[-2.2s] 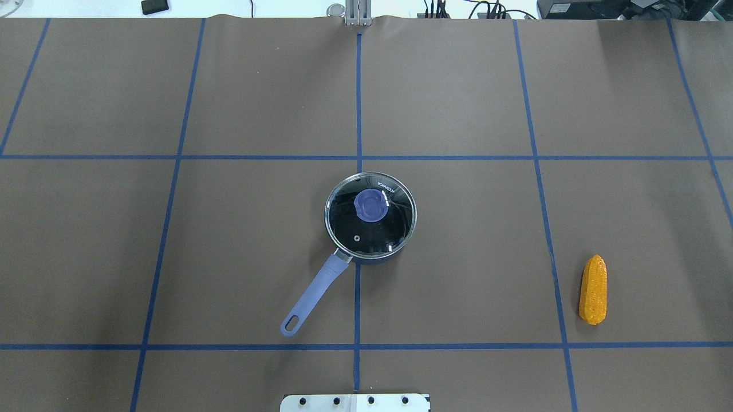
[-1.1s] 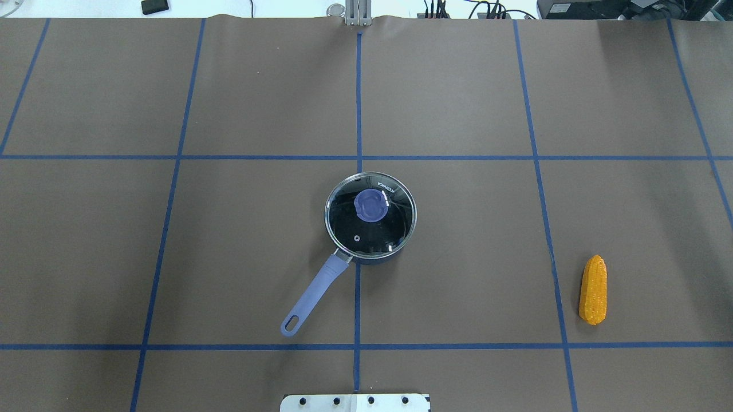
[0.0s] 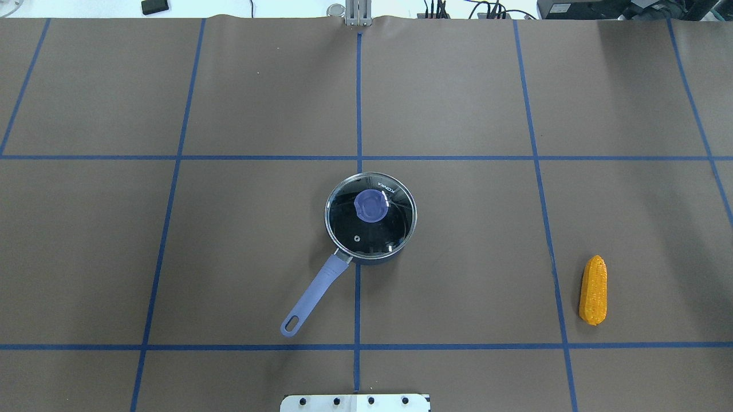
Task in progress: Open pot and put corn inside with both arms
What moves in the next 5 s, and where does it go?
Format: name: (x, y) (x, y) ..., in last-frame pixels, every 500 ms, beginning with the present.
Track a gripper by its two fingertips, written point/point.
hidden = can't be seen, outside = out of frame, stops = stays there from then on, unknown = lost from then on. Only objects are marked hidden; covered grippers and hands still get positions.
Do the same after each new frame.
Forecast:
glass lid with blue knob: (370, 214) (370, 214) (370, 214) (370, 214) (370, 214) (370, 214) (370, 214) (370, 214) (371, 213) (358, 212) (267, 200)
robot's left gripper: outside (72, 102)/(110, 112) (210, 137)/(255, 144) (318, 168)/(366, 165) (349, 195)/(396, 183) (354, 220)/(400, 209) (359, 218)/(393, 211) (358, 217)/(393, 210) (360, 214)/(390, 209) (343, 211)/(375, 207) (249, 195)/(282, 199)
robot's right gripper: outside (715, 120)/outside (710, 123)/outside stops

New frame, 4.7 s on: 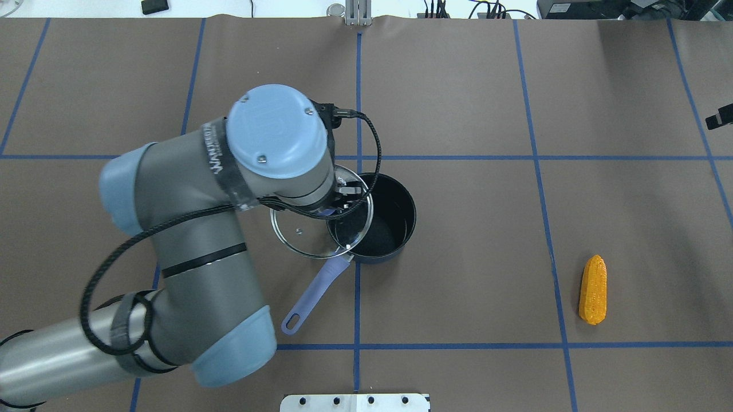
glass lid with blue knob: (322, 211) (222, 196) (133, 208) (84, 240) (80, 246) (76, 251) stops
robot's left gripper: (306, 208)/(340, 208) (204, 187)/(236, 194) (110, 199)/(137, 212) (63, 232)/(85, 247) (50, 246)/(69, 262) (46, 240)/(71, 262) (4, 214)/(35, 233) outside outside stops
robot's right gripper: (708, 125)/outside (707, 126)/outside (707, 127)/outside (708, 128)/outside (708, 129)/outside (707, 129)/outside (706, 129)/outside (685, 132)/(727, 127) (637, 174)/(681, 173) (601, 236)/(645, 240) (578, 274)/(622, 277)

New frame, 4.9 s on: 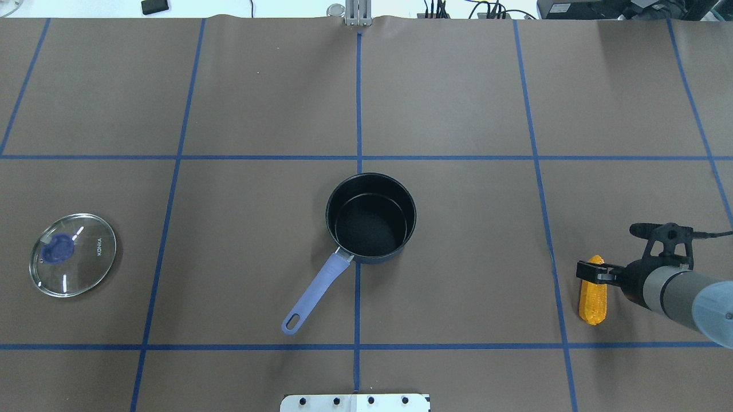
yellow corn cob: (593, 290) (593, 290) (598, 276) (571, 229) (470, 207) (381, 190) (366, 208) (355, 221) stops
robot's right gripper: (581, 266)/(626, 270) (572, 287)/(609, 289) (582, 279)/(602, 280) (554, 229)/(574, 228) (444, 190)/(464, 188) (363, 194)/(383, 194) (341, 194)/(384, 195) (417, 115)/(463, 113) (562, 63)/(607, 53) (696, 82)/outside outside

